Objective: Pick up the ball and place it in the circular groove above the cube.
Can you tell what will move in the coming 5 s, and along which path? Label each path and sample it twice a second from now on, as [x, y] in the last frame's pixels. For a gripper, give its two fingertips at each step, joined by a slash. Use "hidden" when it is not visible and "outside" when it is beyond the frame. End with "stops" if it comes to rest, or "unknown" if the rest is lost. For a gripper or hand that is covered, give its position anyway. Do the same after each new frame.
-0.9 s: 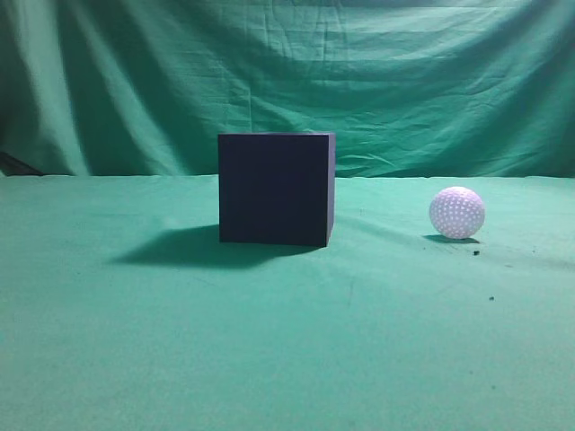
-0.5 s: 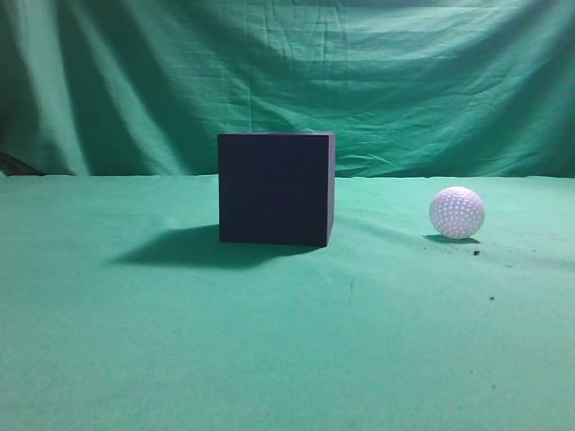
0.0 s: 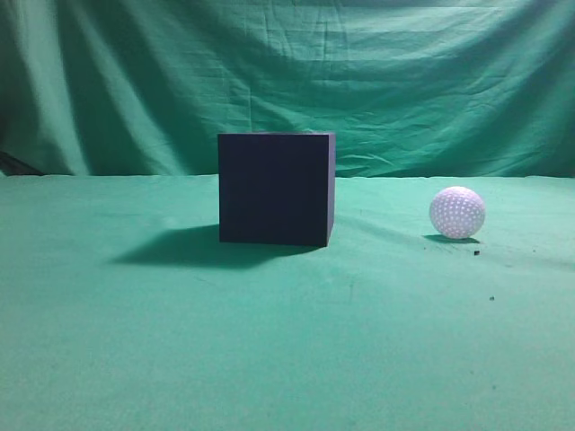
white dimpled ball: [457, 213] [457, 213] [457, 213] [457, 213] [457, 213] [457, 213] [455, 206] [426, 154] [298, 55] [280, 106] [281, 126]
robot's right gripper: outside outside outside outside [491, 113]/[495, 112] [426, 189]/[474, 180] [424, 224]/[465, 214] [411, 156]/[440, 151] [274, 68]/[306, 70] [260, 113]/[291, 113] [254, 76]/[306, 77]

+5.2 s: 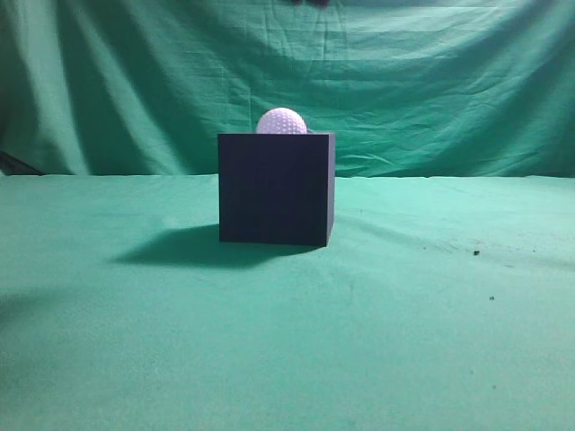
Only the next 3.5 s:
robot's right gripper: [289, 9]/[311, 12] outside outside stops

